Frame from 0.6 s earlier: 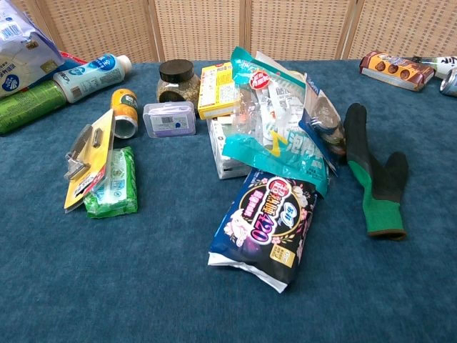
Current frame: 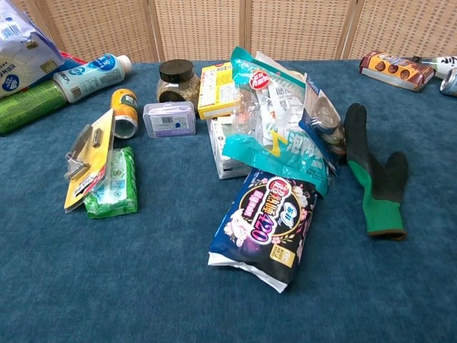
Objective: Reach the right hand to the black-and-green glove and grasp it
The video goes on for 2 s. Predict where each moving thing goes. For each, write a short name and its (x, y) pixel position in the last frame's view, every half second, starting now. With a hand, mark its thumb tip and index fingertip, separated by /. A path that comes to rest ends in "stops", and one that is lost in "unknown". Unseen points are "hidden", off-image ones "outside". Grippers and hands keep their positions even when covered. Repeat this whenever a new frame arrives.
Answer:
black-and-green glove: (376, 172) (376, 172) (371, 171) (373, 171) (386, 156)
right robot hand: outside (364, 187)/(368, 119) (337, 198)/(353, 137) (347, 186)/(363, 133) (366, 132)/(381, 112)

